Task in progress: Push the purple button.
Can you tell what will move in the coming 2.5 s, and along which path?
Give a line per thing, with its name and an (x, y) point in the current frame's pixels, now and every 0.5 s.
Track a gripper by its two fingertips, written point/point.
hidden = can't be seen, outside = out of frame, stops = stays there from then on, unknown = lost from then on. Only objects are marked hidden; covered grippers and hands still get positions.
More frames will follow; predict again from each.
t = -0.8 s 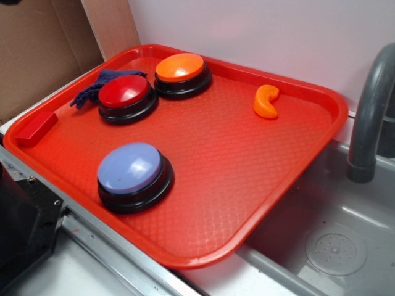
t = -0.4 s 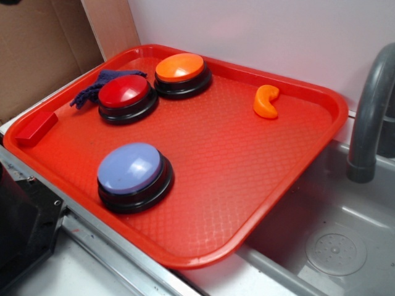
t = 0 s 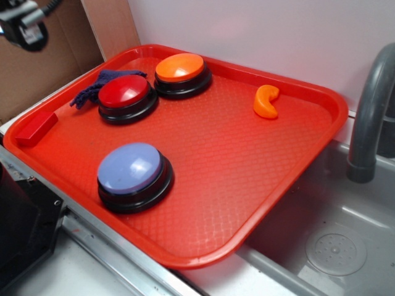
robot's right gripper: (22, 40)/(48, 54) (98, 96)/(120, 121) (125, 134)/(147, 164) (143, 147)/(164, 179) (142, 148)/(162, 178) (102, 121)/(119, 149)

